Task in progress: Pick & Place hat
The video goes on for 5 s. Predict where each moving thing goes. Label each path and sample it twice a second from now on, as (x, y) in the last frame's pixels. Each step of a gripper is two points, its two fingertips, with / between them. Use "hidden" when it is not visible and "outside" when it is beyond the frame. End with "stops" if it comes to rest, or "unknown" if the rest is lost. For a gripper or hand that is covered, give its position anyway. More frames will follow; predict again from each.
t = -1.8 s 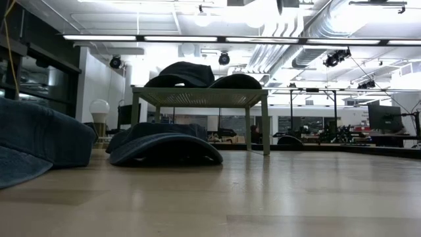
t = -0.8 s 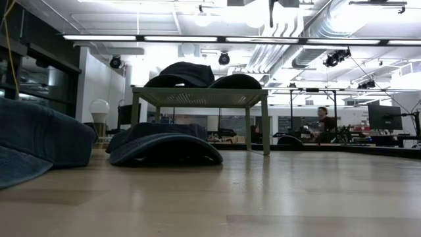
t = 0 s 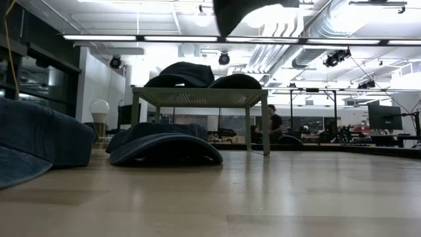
dark green baseball cap: (247, 1) (236, 22) (230, 37) (229, 48) (229, 52) (228, 51) (227, 52) (223, 59) (221, 62) stops
robot's left gripper: outside outside (228, 6)/(230, 5) (231, 23)/(232, 21) (235, 20)/(237, 18) (235, 7)/(236, 5) (229, 26)/(230, 25) (229, 46)/(230, 45) (228, 56)/(230, 55) (228, 57)/(236, 52) (233, 51)/(242, 44)
robot's right gripper: outside outside outside outside outside outside outside outside (250, 10)/(253, 14) outside/(263, 0) outside

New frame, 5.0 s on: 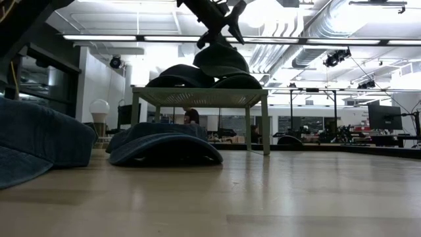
robot's left gripper: (233, 51)/(242, 44) (231, 49)/(240, 43) (225, 42)/(234, 37) (224, 39)/(235, 33) (218, 41)/(235, 33) (210, 28)/(226, 20) (185, 16)/(199, 3) outside (195, 34)/(208, 23) (178, 81)/(208, 84) (168, 77)/(203, 78)

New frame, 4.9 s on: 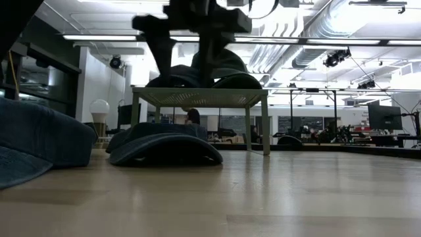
blue denim baseball cap: (164, 145) (164, 145) (164, 145) (164, 145) (164, 145) (164, 145) (163, 145) (161, 146) (160, 146) (152, 148) (142, 151)
robot's left gripper: (169, 80)/(203, 83) (210, 75)/(250, 60) (271, 66)/(302, 38) (328, 62)/(357, 5) (383, 23)/outside (253, 85)/(289, 62) (165, 91)/(204, 86) (160, 120)/(197, 123) (160, 138)/(198, 144) (165, 150)/(198, 153) (182, 149)/(183, 150)

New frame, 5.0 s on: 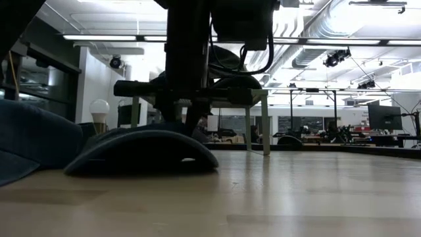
dark green baseball cap: (220, 63) (220, 63) (220, 63) (220, 63) (219, 63) (218, 63) (218, 63) (219, 63) (222, 68) (226, 73) (228, 73)
blue denim baseball cap: (142, 151) (156, 90) (170, 29) (224, 21) (221, 8) (184, 18) (175, 36) (177, 53) (180, 63) (182, 71) (183, 68)
robot's left gripper: (182, 149)/(183, 150) (203, 88)/(203, 88) (207, 30)/(208, 30) (245, 23)/(245, 23) outside (196, 8)/(196, 7) (187, 30)/(187, 30) (191, 47)/(191, 47) (193, 60)/(193, 60) (196, 70)/(196, 70) (193, 68)/(201, 68)

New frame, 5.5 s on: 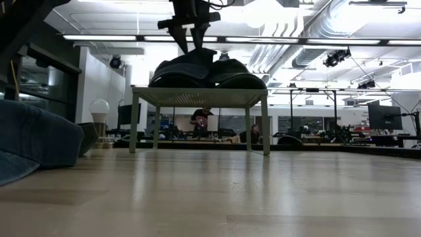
olive green baseball cap: (74, 138) (74, 138) (74, 138) (74, 138) (74, 138) (74, 138) (74, 138) (74, 138) (81, 132) (128, 74) (252, 14)
robot's left gripper: (186, 55)/(198, 54) (196, 30)/(209, 25) outside outside (124, 64)/(149, 67) (95, 100)/(109, 113) (84, 128)/(94, 142) (61, 131)/(67, 142) (60, 129)/(61, 130) (143, 58)/(143, 58) outside

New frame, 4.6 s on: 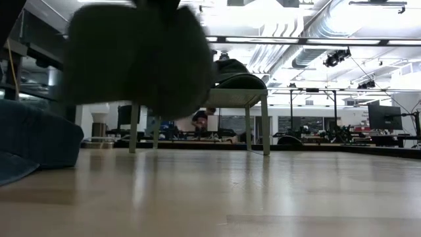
olive green baseball cap: (139, 61) (280, 2) (286, 1) (284, 2) hidden hidden hidden hidden hidden hidden hidden
robot's left gripper: (161, 32)/(162, 32) outside outside outside outside outside outside outside outside outside outside

